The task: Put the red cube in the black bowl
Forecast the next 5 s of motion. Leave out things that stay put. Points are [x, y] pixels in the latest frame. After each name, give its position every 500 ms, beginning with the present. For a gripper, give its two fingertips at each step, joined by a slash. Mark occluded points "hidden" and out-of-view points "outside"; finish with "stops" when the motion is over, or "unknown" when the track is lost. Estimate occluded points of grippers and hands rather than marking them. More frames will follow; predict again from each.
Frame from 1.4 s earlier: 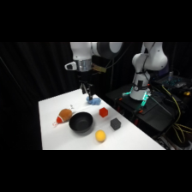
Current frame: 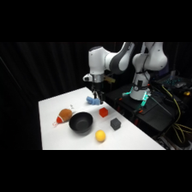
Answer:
red cube: [104, 112] [104, 112] [104, 112] [104, 112] [104, 113] [103, 112] [99, 106] [92, 101] [85, 103] [79, 112] [77, 119]
gripper: [96, 99]/[102, 104] [98, 103]/[103, 108] [101, 105]/[107, 110] [102, 108]/[108, 113] [102, 110]/[107, 116] [102, 113]/[105, 116] [98, 106]/[101, 109] [92, 100]/[95, 104] [84, 103]/[87, 107] [79, 112]/[81, 115] [77, 116]/[79, 122]

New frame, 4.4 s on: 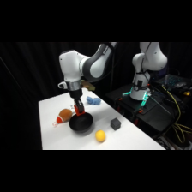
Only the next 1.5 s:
red cube: [80, 110] [77, 118] [78, 121] [79, 123]
gripper: [80, 110]/[82, 114] [78, 117]/[79, 121] [77, 115]/[80, 123] [79, 107]/[83, 114]

